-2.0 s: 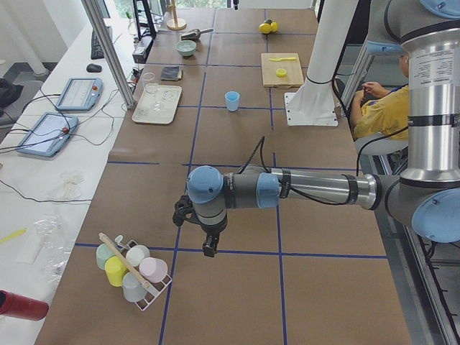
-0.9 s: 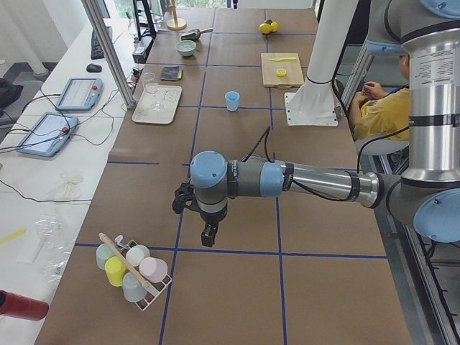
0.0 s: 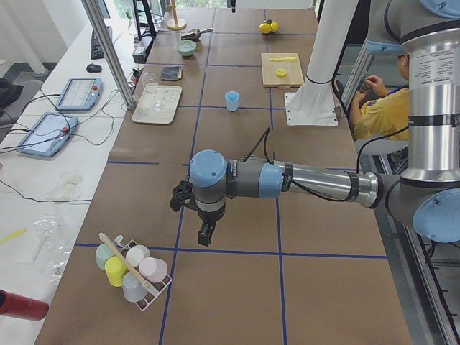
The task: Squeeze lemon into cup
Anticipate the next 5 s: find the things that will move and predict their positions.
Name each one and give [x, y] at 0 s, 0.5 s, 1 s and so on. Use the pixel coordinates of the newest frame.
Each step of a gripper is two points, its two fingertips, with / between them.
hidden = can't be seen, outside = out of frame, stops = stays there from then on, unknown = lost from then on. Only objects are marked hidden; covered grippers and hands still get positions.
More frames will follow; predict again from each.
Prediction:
robot's right gripper: [235, 13]/[235, 8] [238, 23]/[238, 18] [248, 34]/[249, 30] [263, 51]/[264, 45] [279, 64]/[279, 58] [284, 72]/[285, 65] [285, 74]/[285, 68] [284, 76]/[285, 69] [284, 76]/[284, 70] [282, 76]/[283, 71] [280, 75]/[281, 71]

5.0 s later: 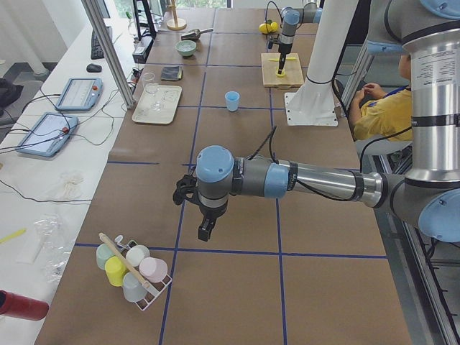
yellow lemon slice: [281, 72] [279, 68] [277, 64] [263, 72] [249, 79] [244, 84] [238, 88] [233, 92] hidden hidden hidden
robot's left gripper: [207, 237]/[218, 213] [208, 237]/[219, 213] [209, 238]/[220, 213] [212, 237]/[223, 213] [214, 237]/[224, 212] [215, 237]/[225, 213] [215, 236]/[225, 212] [215, 236]/[225, 211] [215, 235]/[225, 210] [208, 228]/[218, 204] [203, 208]/[212, 190]
robot's right gripper: [280, 75]/[281, 71] [279, 73]/[280, 69] [278, 68]/[278, 64] [264, 75]/[266, 72] [245, 85]/[248, 81] [233, 94]/[237, 90] [230, 97]/[235, 93] [231, 98]/[236, 93] [232, 98]/[237, 92] [233, 89]/[240, 83] [237, 68]/[242, 62]

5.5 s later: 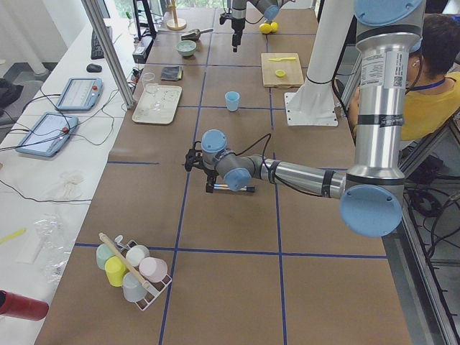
metal muddler with black tip: [231, 188] [231, 188] [231, 188] [230, 176] [228, 160] [226, 143] [224, 113] [223, 81] [223, 67] [224, 66] [222, 71]
robot's left gripper: [210, 190]/[215, 172] [213, 194]/[216, 178] [217, 194]/[219, 180] [218, 191]/[219, 185] [215, 179]/[216, 174] [211, 133]/[213, 128] [210, 91]/[212, 87] [208, 64]/[211, 60] [218, 65]/[220, 60] [216, 60]/[219, 56] [215, 64]/[217, 61]
robot's right gripper: [236, 53]/[240, 47] [237, 47]/[240, 40] [237, 46]/[240, 40] [237, 45]/[240, 39] [237, 44]/[240, 38] [237, 43]/[240, 37] [236, 42]/[239, 36] [235, 40]/[239, 34] stops

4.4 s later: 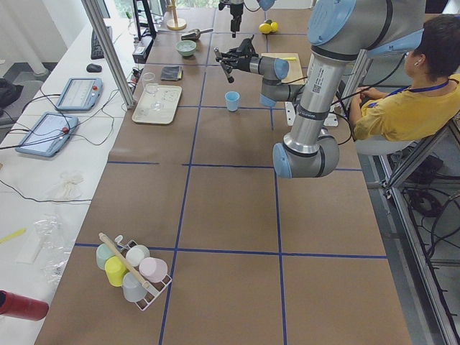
metal muddler with black tip: [224, 65] [223, 70] [224, 75] [226, 79] [227, 86] [228, 86] [230, 83] [229, 66] [224, 62] [214, 95] [214, 129]
robot's left gripper: [216, 60]/[219, 56] [215, 63]/[218, 60] [217, 68]/[220, 64] [219, 72]/[221, 69] [220, 80]/[223, 77] [222, 83]/[224, 80] [223, 80]/[225, 77] [224, 51]/[227, 48] [217, 51]/[220, 48] [202, 89]/[205, 86] [198, 137]/[202, 134]

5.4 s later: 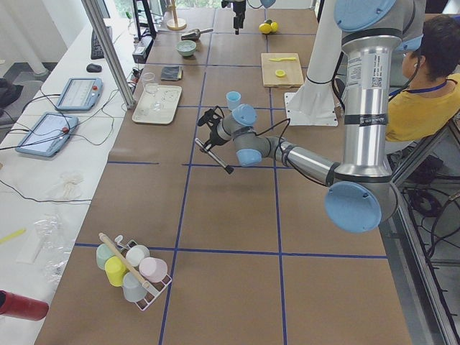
metal muddler with black tip: [214, 156] [220, 167] [225, 179] [226, 183] [226, 184] [226, 186] [227, 186] [227, 187] [227, 187] [227, 187] hidden
robot's left gripper: [213, 171]/[215, 167] [218, 184]/[218, 179] [214, 185]/[215, 180] [213, 186]/[214, 182] [214, 188]/[214, 184] [214, 189]/[215, 185] [214, 190]/[215, 185] [214, 191]/[215, 184] [212, 186]/[215, 174] [198, 189]/[204, 172] [192, 216]/[202, 195]
robot's right gripper: [239, 35]/[243, 29] [239, 35]/[243, 29] [239, 34]/[243, 28] [240, 34]/[243, 28] [240, 34]/[243, 28] [240, 34]/[243, 28] [240, 34]/[244, 28] [240, 34]/[244, 28] [239, 32]/[243, 26] [234, 22]/[236, 16] [233, 11]/[234, 5]

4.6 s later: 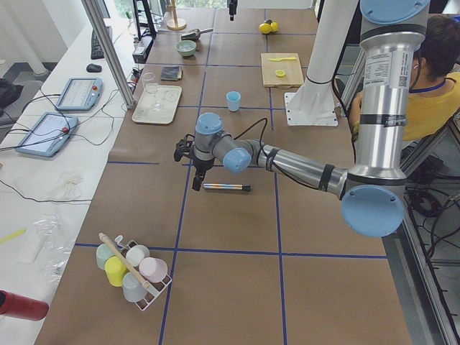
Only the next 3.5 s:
robot's left gripper: [196, 191]/[203, 174] [192, 219]/[203, 199] [200, 233]/[210, 209] [205, 237]/[214, 212] [209, 240]/[217, 216] [207, 238]/[216, 214] [204, 233]/[214, 209] [195, 234]/[206, 211]
robot's right gripper: [233, 21]/[235, 15] [233, 11]/[234, 5] [233, 9]/[234, 4] [233, 7]/[233, 2] [231, 9]/[231, 3] [228, 10]/[227, 4] stops

